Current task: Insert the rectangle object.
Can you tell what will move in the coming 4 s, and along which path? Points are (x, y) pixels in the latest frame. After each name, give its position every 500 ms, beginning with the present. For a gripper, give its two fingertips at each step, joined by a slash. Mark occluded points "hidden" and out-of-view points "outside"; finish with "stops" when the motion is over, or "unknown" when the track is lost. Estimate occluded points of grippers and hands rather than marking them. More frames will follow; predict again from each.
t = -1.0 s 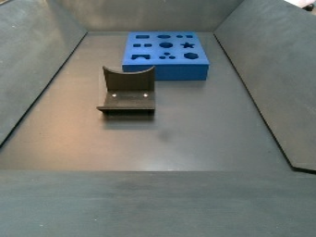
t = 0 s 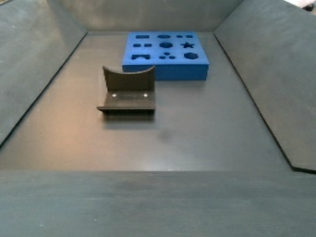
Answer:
light blue rectangular peg: hidden hidden hidden hidden (149, 2) (147, 11) (147, 18) (147, 23) (148, 27)
robot gripper: outside outside outside outside outside (148, 12)/(148, 8) (148, 17)/(148, 13) (148, 23)/(148, 18) (148, 27)/(148, 23)

